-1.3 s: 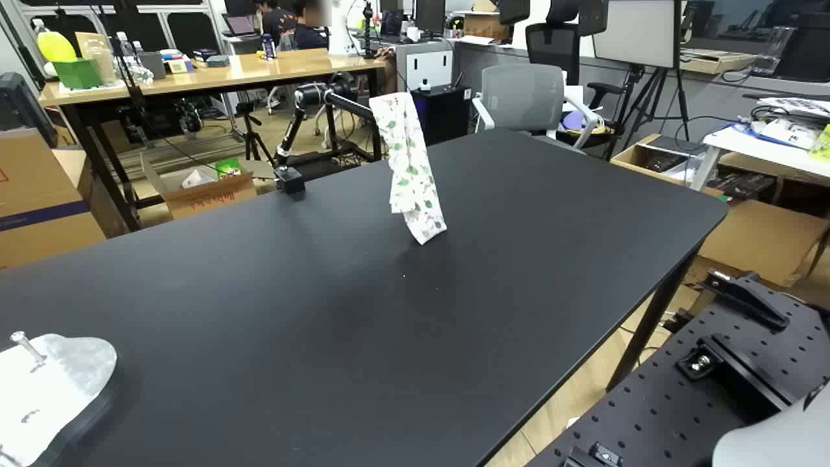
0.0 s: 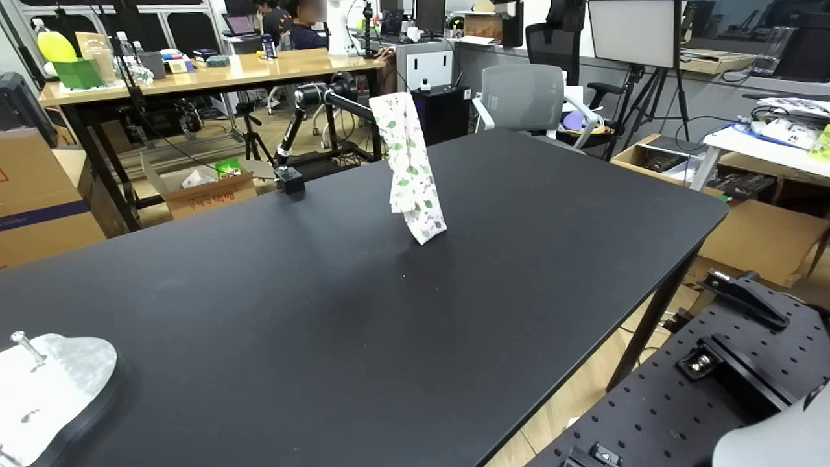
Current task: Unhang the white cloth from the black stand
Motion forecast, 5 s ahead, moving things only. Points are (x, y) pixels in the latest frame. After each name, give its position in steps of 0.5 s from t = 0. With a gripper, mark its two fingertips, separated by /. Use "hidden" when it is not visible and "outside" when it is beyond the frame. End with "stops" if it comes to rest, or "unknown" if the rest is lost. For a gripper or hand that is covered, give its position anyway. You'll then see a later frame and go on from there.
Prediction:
gripper: (568, 31)/(515, 46) (518, 30)/(471, 47) (472, 46)/(428, 60) (470, 56)/(428, 72) (459, 94)/(423, 116) (438, 110)/(400, 129) (414, 118)/(392, 128) (408, 120)/(392, 126) (423, 117)/(395, 127) (423, 111)/(410, 116) (428, 117)/(420, 120)

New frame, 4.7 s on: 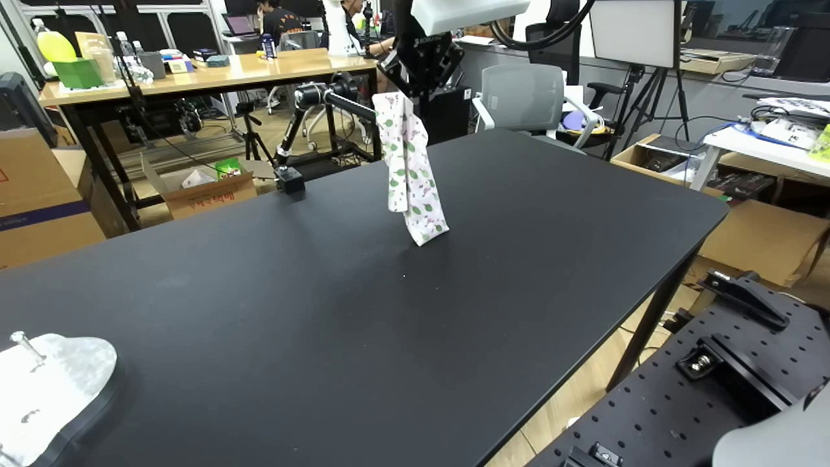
white patterned cloth: (410, 167) (410, 167) (411, 168) (412, 168) (412, 169) (412, 174) (392, 200) (373, 230) (387, 245) (389, 252) (389, 252)
gripper: (420, 114)/(419, 114) (436, 116)/(416, 123) (450, 98)/(411, 114) (443, 108)/(411, 123) (428, 120)/(416, 126) (420, 127)/(420, 127) (388, 147)/(387, 148) (370, 174)/(370, 174) (405, 201)/(402, 204) (416, 212)/(397, 233) (384, 221)/(345, 253)

